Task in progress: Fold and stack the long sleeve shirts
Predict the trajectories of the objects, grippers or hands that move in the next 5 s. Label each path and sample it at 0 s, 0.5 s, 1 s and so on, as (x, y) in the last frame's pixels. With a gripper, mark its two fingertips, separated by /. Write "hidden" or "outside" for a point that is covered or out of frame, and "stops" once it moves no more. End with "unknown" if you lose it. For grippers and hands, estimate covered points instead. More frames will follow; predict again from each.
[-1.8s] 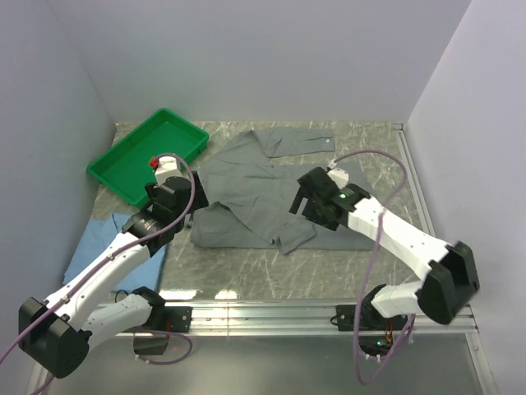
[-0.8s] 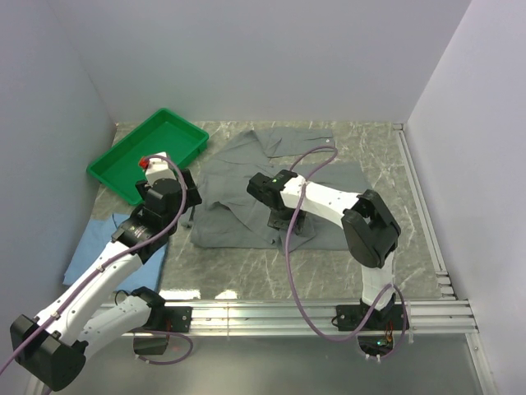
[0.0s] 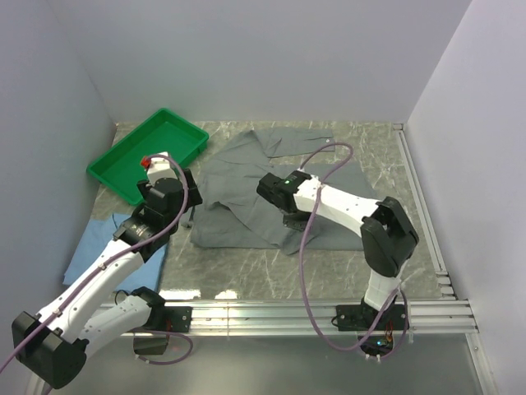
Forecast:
robot's left gripper: (166, 192)/(193, 185) (165, 193)/(192, 186) (166, 194)/(192, 186) (162, 195)/(187, 185) (162, 195)/(187, 185) (162, 195)/(187, 185) (164, 195)/(189, 186) (173, 197)/(198, 189) (193, 214)/(216, 205) (196, 228)/(217, 217) (196, 232)/(217, 220)
robot's right gripper: (304, 228)/(304, 228) (312, 213)/(312, 213) (312, 204)/(312, 204) (311, 191)/(311, 191) (330, 217)/(330, 217) (346, 222)/(346, 222) (354, 234)/(354, 235) (353, 227)/(363, 233) (359, 214)/(368, 223) (353, 220)/(360, 230) (356, 223)/(359, 228)

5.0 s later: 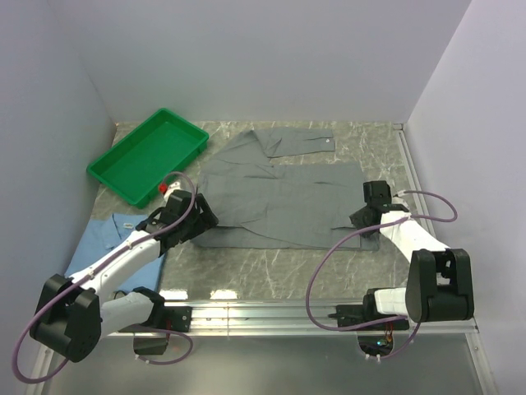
robot's left gripper: (196, 231)/(217, 220) (196, 234)/(216, 223) (196, 235)/(216, 223) (195, 235)/(215, 223) (196, 222)/(216, 210) (225, 210)/(226, 210) (220, 229)/(220, 229) (216, 228)/(216, 228) (206, 235)/(206, 235) (194, 221)/(196, 220) (190, 239)/(190, 239)
robot's right gripper: (355, 223)/(360, 230) (357, 222)/(357, 222) (357, 210)/(357, 210) (356, 207)/(356, 207) (349, 189)/(363, 203) (283, 193)/(292, 198) (225, 203)/(231, 206) (237, 202)/(243, 206) (271, 183)/(277, 189) (283, 173)/(291, 177) (337, 213)/(345, 219)

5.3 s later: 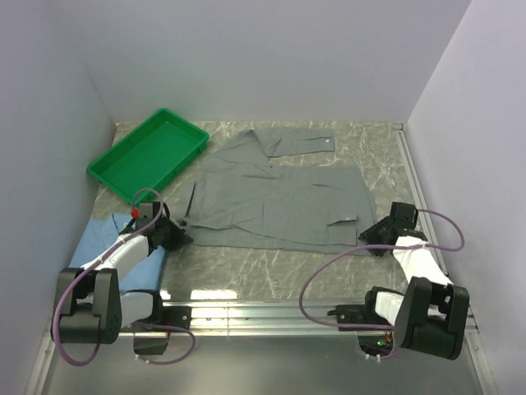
grey long sleeve shirt: (275, 197) (274, 202) (274, 202) (274, 203) (274, 208) (276, 223) stops
robot's left gripper: (190, 239)/(190, 239) (189, 248)/(189, 248) (171, 216)/(183, 203) (197, 206)/(218, 197) (197, 226)/(218, 219) (189, 234)/(215, 225) (193, 185)/(216, 179) (202, 188)/(219, 184) (202, 186)/(220, 184) (197, 180)/(213, 178) (200, 184)/(214, 182)
robot's right gripper: (360, 237)/(365, 245) (378, 241)/(381, 249) (350, 199)/(360, 206) (308, 201)/(321, 204) (306, 225)/(317, 226) (316, 235)/(328, 236) (340, 186)/(360, 196) (342, 187)/(360, 197) (341, 190)/(358, 199) (343, 180)/(360, 189) (343, 180)/(361, 190)

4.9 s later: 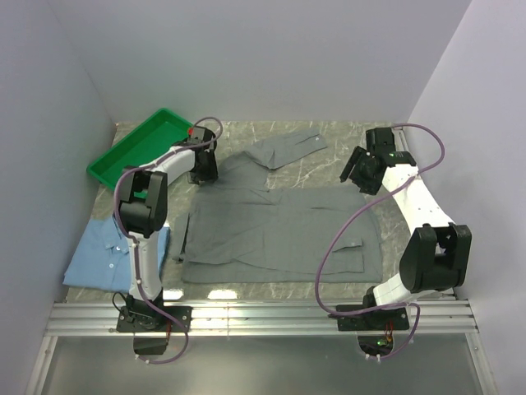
grey long sleeve shirt: (276, 223) (276, 223) (275, 222) (275, 222) (275, 222) (275, 222) (275, 222) (274, 221) (272, 221) (270, 226) (267, 232)
robot's left gripper: (200, 183)/(213, 181) (209, 183)/(212, 183) (212, 183)/(213, 183) (212, 183)/(213, 183) (212, 183)/(213, 183) (212, 183)/(213, 183) (212, 183)/(213, 183) (206, 185)/(206, 185) (200, 178)/(201, 178) (194, 200)/(195, 199) (193, 225)/(196, 223)
robot's right gripper: (343, 180)/(361, 190) (342, 183)/(358, 192) (346, 180)/(361, 186) (350, 184)/(363, 189) (355, 184)/(366, 191) (354, 184)/(363, 190) (359, 187)/(359, 187) (359, 185)/(359, 185) (361, 182)/(361, 182) (358, 196)/(358, 196) (353, 222)/(353, 222)

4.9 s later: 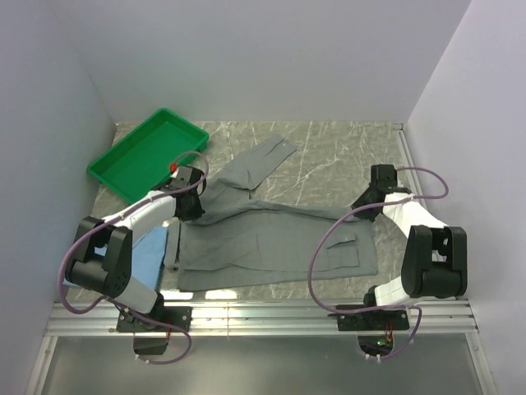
grey long sleeve shirt: (267, 231) (266, 234) (266, 234) (266, 234) (266, 234) (266, 234) (266, 235) (266, 240) (271, 247) stops
robot's left gripper: (194, 217)/(196, 216) (182, 230)/(197, 223) (183, 206)/(206, 197) (193, 193)/(216, 187) (204, 172)/(226, 168) (217, 170)/(234, 171) (233, 171)/(233, 171) (249, 178)/(249, 178) (250, 274)/(256, 279) (217, 221)/(240, 221) (179, 220)/(200, 209)
robot's right gripper: (355, 213)/(355, 213) (356, 219)/(358, 221) (321, 186)/(331, 190) (276, 211)/(284, 211) (273, 223)/(282, 221) (275, 213)/(292, 210) (287, 213)/(304, 210) (306, 198)/(322, 199) (303, 202)/(319, 203) (323, 202)/(335, 208) (351, 216)/(361, 226)

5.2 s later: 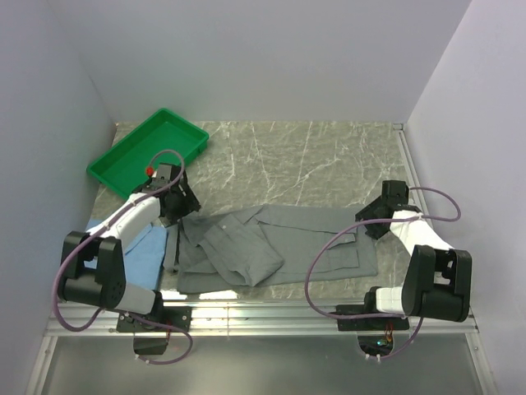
robot's left gripper: (178, 221)/(197, 210) (178, 226)/(197, 215) (177, 228)/(194, 216) (177, 226)/(193, 214) (178, 218)/(192, 208) (183, 224)/(192, 217) (186, 226)/(193, 221) (189, 220)/(189, 220) (185, 206)/(187, 205) (175, 190)/(191, 181) (183, 209)/(191, 205)
robot's right gripper: (357, 220)/(366, 231) (351, 224)/(357, 233) (359, 228)/(359, 228) (365, 225)/(365, 225) (365, 220)/(365, 220) (365, 219)/(365, 219) (365, 219)/(365, 219) (364, 218)/(364, 218) (363, 220)/(363, 220) (355, 198)/(365, 206) (340, 202)/(346, 207)

